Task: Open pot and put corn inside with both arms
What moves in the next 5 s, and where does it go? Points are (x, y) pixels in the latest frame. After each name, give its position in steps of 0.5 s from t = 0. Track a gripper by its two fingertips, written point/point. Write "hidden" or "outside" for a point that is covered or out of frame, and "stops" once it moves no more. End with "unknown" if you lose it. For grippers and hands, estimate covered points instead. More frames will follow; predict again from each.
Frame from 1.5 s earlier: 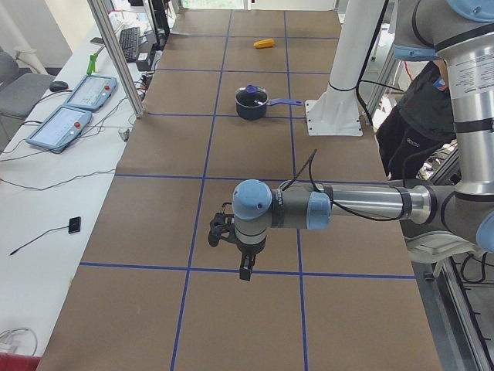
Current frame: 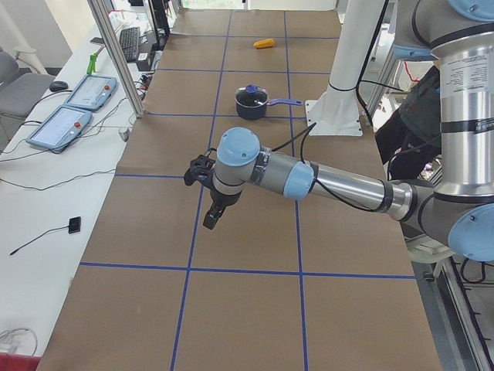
robot's left gripper: (211, 225)/(226, 202) (206, 196)/(224, 177) (210, 167)/(223, 149) (224, 128)/(233, 114) (236, 102)/(243, 89) (244, 92)/(250, 80) (250, 94)/(255, 83) (251, 96)/(256, 85) (250, 95)/(255, 85) (251, 94)/(255, 86) (247, 90)/(251, 83)

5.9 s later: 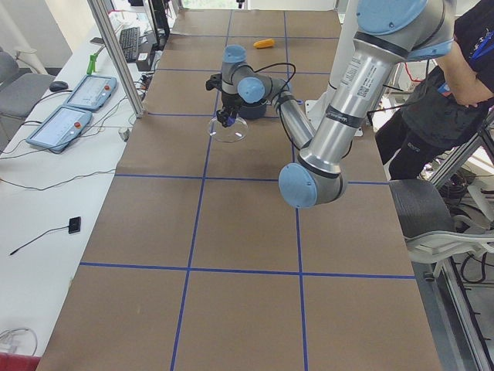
glass lid with blue knob: (228, 128) (239, 188) (250, 207) (252, 219) (253, 226) stops
robot's left gripper: (222, 140)/(232, 133) (233, 188)/(244, 180) (247, 208)/(257, 198) (249, 222)/(259, 213) (248, 226)/(259, 216) (245, 228)/(261, 214) (232, 234)/(245, 216) (225, 252)/(232, 227) (221, 256)/(228, 228) (220, 251)/(227, 224) (220, 247)/(228, 221)
robot's right gripper: (240, 9)/(238, 4) (240, 9)/(238, 4) (240, 9)/(238, 4) (240, 9)/(238, 4) (240, 10)/(238, 4) (240, 10)/(238, 4) (240, 10)/(238, 4) (239, 12)/(238, 6) (241, 24)/(241, 18) (255, 37)/(254, 30) (260, 46)/(258, 39)

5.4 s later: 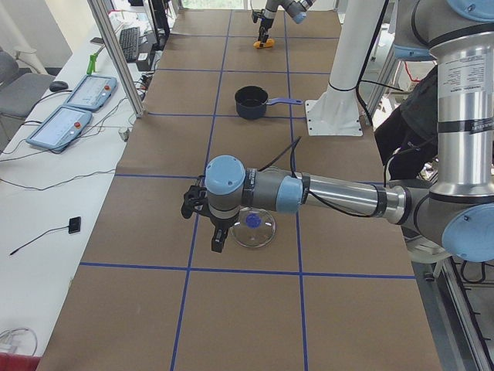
yellow corn cob: (264, 43) (255, 47) (248, 52) (246, 70) (245, 87) (247, 94) (250, 101) (252, 106) stops
robot's left gripper: (220, 246)/(228, 220) (219, 246)/(228, 219) (219, 246)/(228, 220) (219, 246)/(227, 219) (219, 246)/(228, 219) (220, 247)/(228, 220) (221, 254)/(229, 228) (223, 262)/(230, 235) (226, 266)/(233, 239) (231, 270)/(238, 242) (233, 271)/(239, 244)
robot's right gripper: (261, 48)/(260, 44) (258, 50)/(257, 47) (235, 59)/(235, 56) (230, 78)/(230, 76) (241, 94)/(241, 90) (239, 91)/(240, 84) (219, 60)/(219, 51) (215, 30)/(214, 22) (233, 13)/(231, 6) (245, 6)/outside (247, 6)/outside

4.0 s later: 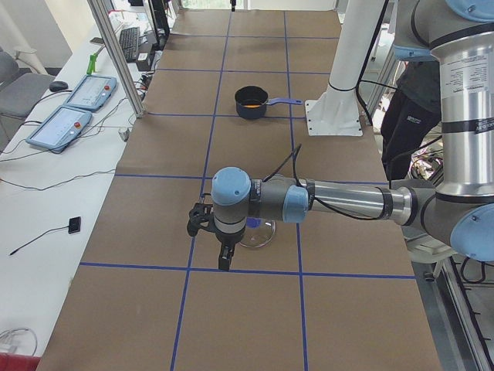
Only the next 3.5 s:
robot's right gripper: (233, 13)/(232, 5) (245, 6)/outside stops

